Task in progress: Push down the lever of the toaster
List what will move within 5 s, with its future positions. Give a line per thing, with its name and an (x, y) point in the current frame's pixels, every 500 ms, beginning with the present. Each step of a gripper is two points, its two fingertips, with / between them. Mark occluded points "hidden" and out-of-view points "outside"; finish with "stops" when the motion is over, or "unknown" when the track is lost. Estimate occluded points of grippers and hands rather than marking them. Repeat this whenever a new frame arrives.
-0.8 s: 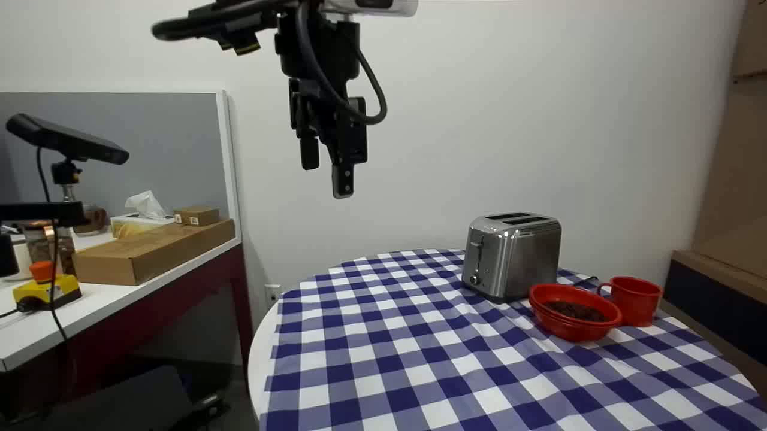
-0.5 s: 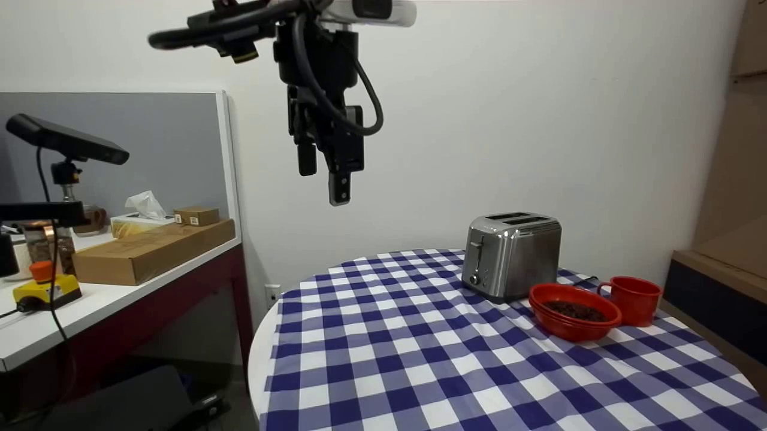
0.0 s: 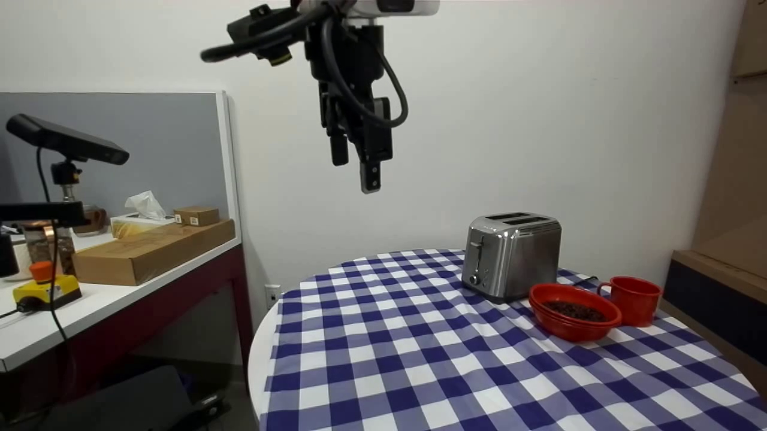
black toaster lever: (476, 244) (476, 244) (476, 244) (476, 244) (476, 246) (475, 255) (475, 263) stops
gripper: (370, 192)/(343, 167) (435, 171)/(406, 155) (475, 172)/(448, 166) (494, 196)/(484, 194) (490, 221)/(490, 221) (482, 242)/(481, 242) (478, 261)/(478, 261) (478, 267)/(477, 267) (466, 263)/(456, 257) (461, 223)/(438, 212) (447, 199)/(418, 192)

